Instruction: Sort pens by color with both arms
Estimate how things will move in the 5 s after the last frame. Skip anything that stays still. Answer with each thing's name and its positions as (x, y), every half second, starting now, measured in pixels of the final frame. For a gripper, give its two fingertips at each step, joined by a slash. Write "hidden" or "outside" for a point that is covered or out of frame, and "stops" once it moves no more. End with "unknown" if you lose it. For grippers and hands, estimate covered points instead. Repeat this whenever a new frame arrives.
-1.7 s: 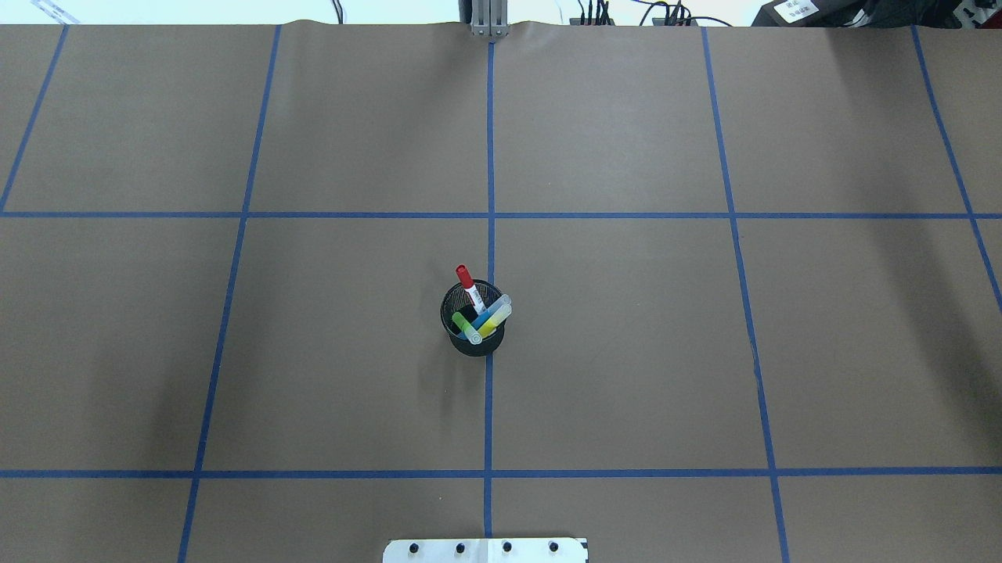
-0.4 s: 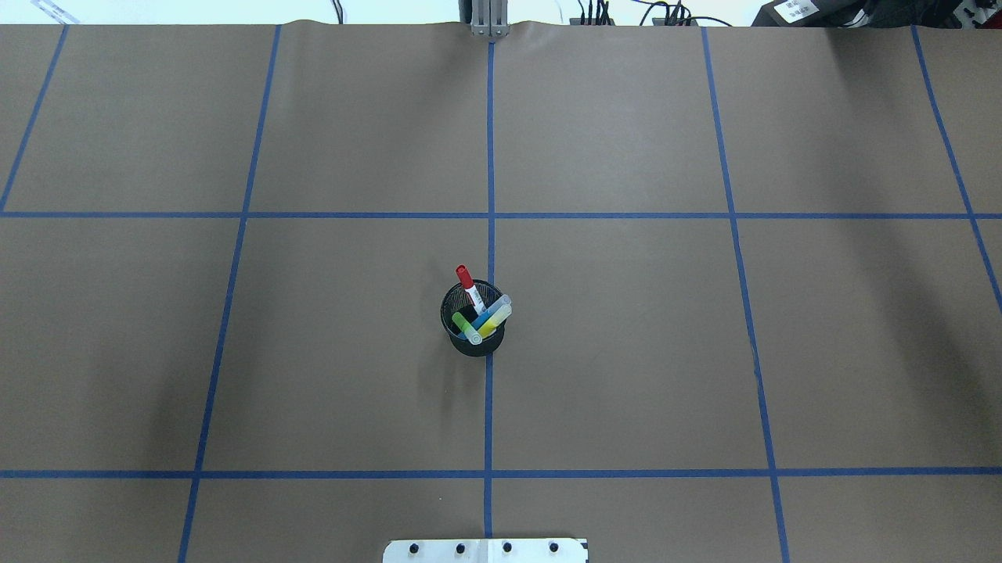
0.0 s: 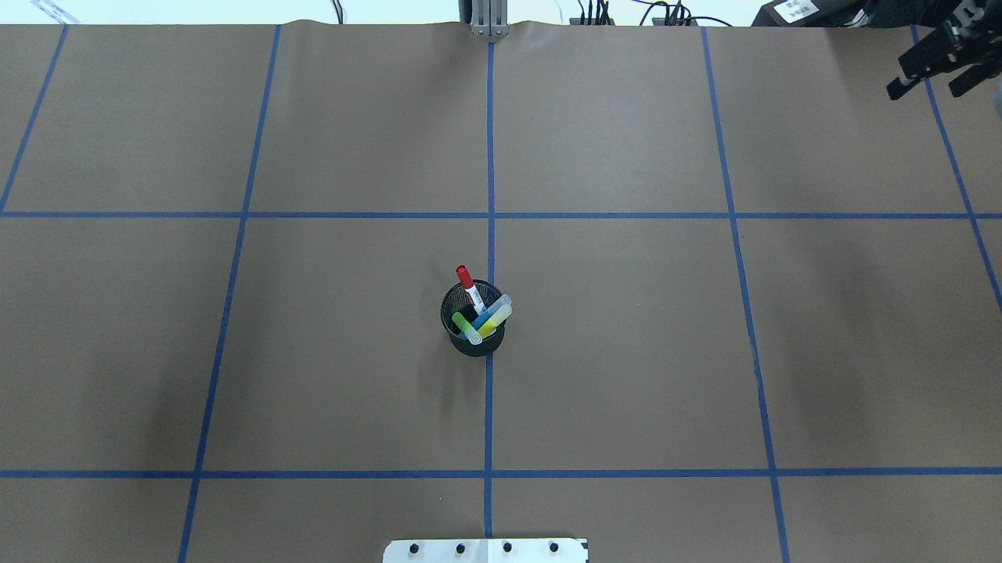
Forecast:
robot's right gripper: (890, 96)/(947, 93) (770, 83)/(826, 90) (663, 110)/(717, 121) (582, 154)/(637, 170) (525, 179)/(584, 193) (491, 222)/(550, 232) (481, 255)/(533, 264) (483, 261)/(529, 273) (482, 278)/(522, 289) (480, 288)/(516, 298) (481, 291)/(512, 300)

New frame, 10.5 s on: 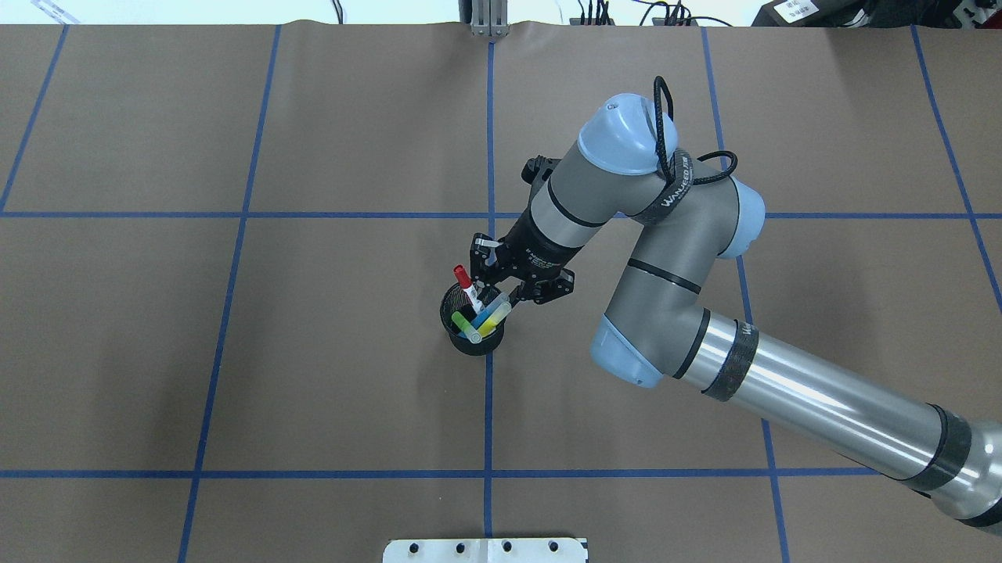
blue highlighter pen: (487, 317) (485, 316) (483, 315) (482, 314) (482, 314) (482, 313) (482, 311) (483, 307) (502, 297) (529, 276) (551, 226)
robot's right gripper: (479, 294)/(506, 304) (479, 294)/(503, 304) (479, 294)/(502, 303) (481, 295)/(500, 302) (482, 295)/(500, 303) (485, 297)/(497, 301) (484, 297)/(495, 301) (482, 290)/(493, 294) (504, 281)/(515, 286) (541, 255)/(552, 261) (588, 178)/(599, 185)

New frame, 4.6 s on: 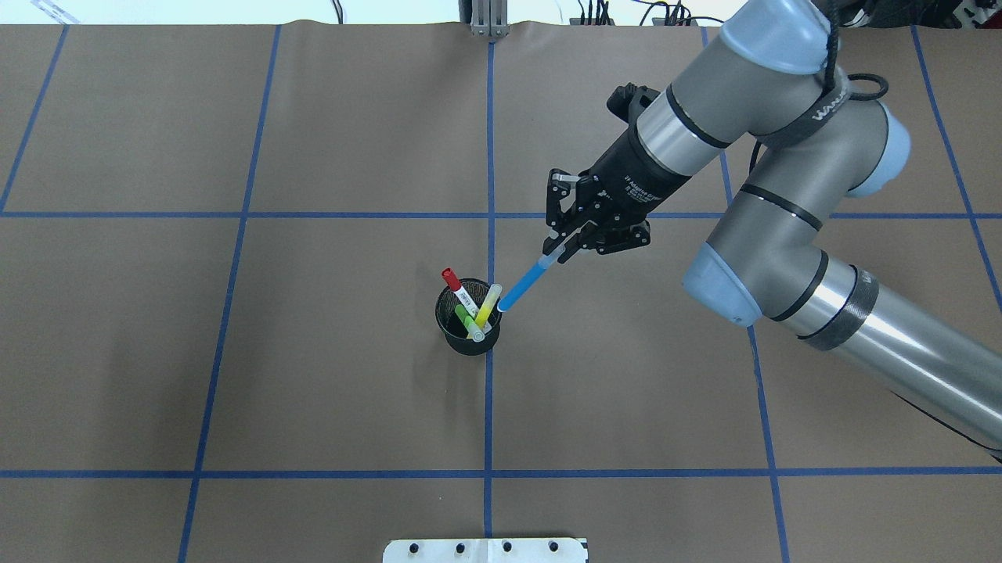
blue highlighter pen: (534, 272) (554, 218) (574, 163) (592, 116) hidden hidden hidden hidden hidden (554, 203) (554, 203)
robot's left gripper: outside outside outside/(44, 90) (184, 148)/(246, 130) (294, 200)/(357, 184) (340, 221)/(402, 208) (376, 235)/(437, 224) (391, 255)/(451, 246) (405, 269)/(464, 262) (418, 280)/(472, 275) (425, 286)/(473, 283)
robot's right gripper: (548, 246)/(559, 252) (597, 162)/(607, 169) (613, 100)/(623, 107) (587, 107)/(599, 111) (549, 133)/(560, 136) (537, 164)/(548, 166) (541, 178)/(551, 180) (540, 197)/(552, 199) (535, 204)/(556, 207) (540, 194)/(584, 195) (570, 167)/(612, 170)

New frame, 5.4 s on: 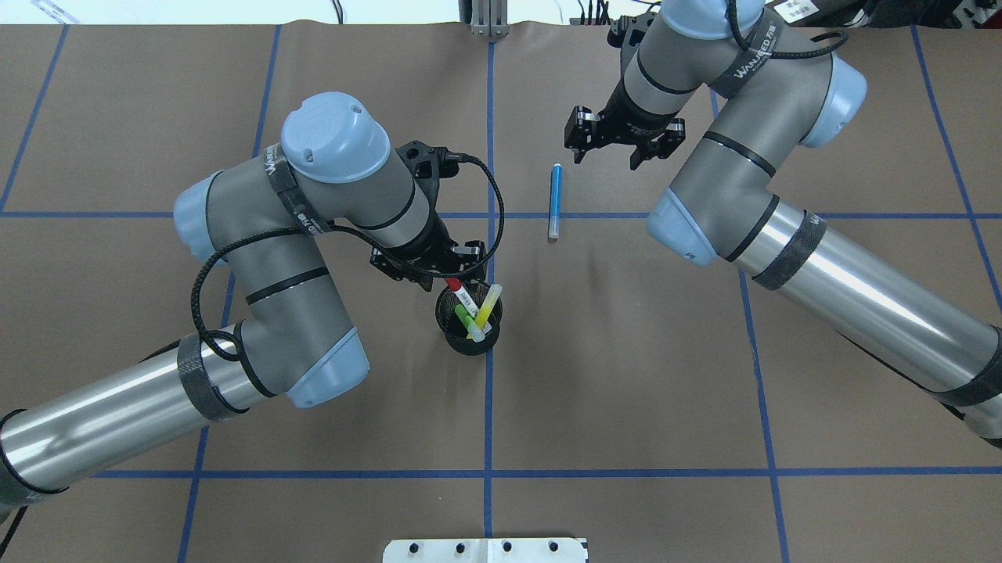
white marker with red cap: (468, 302) (468, 302) (468, 302) (468, 302) (470, 300) (470, 300) (470, 300) (469, 300) (468, 302) (474, 293) (481, 283)
yellow highlighter pen: (484, 311) (484, 311) (484, 311) (484, 311) (484, 311) (484, 311) (484, 311) (479, 313) (453, 321) stops
robot's left gripper: (432, 285)/(474, 286) (439, 284)/(474, 287) (442, 286)/(472, 291) (447, 286)/(475, 291) (449, 284)/(475, 289) (447, 278)/(473, 281) (448, 277)/(472, 280) (453, 278)/(471, 280) (459, 279)/(470, 280) (469, 278)/(480, 279) (467, 247)/(479, 247)

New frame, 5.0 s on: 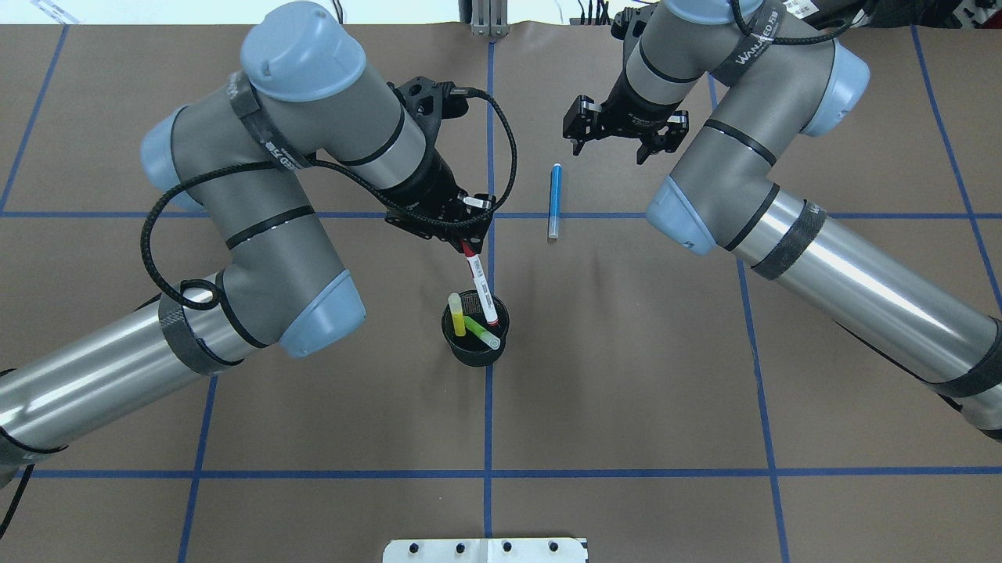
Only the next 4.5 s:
white marker with red cap: (481, 283) (468, 225) (471, 191) (481, 141) (492, 134) (499, 145) (504, 163) (510, 177) (526, 186) (543, 186)
yellow highlighter pen: (459, 321) (473, 333) stops
robot's left gripper: (467, 245)/(479, 246) (452, 185)/(464, 184) (462, 130)/(474, 129) (465, 111)/(476, 109) (480, 103)/(491, 101) (484, 120)/(495, 119) (496, 140)/(507, 139) (498, 150)/(510, 149) (491, 150)/(524, 148) (444, 140)/(482, 136)
robot's right gripper: (577, 150)/(635, 158) (567, 153)/(625, 161) (534, 161)/(592, 175) (527, 178)/(587, 196) (518, 196)/(578, 221) (507, 213)/(567, 241) (500, 218)/(562, 246) (499, 219)/(561, 246) (497, 218)/(558, 245) (478, 223)/(542, 248)

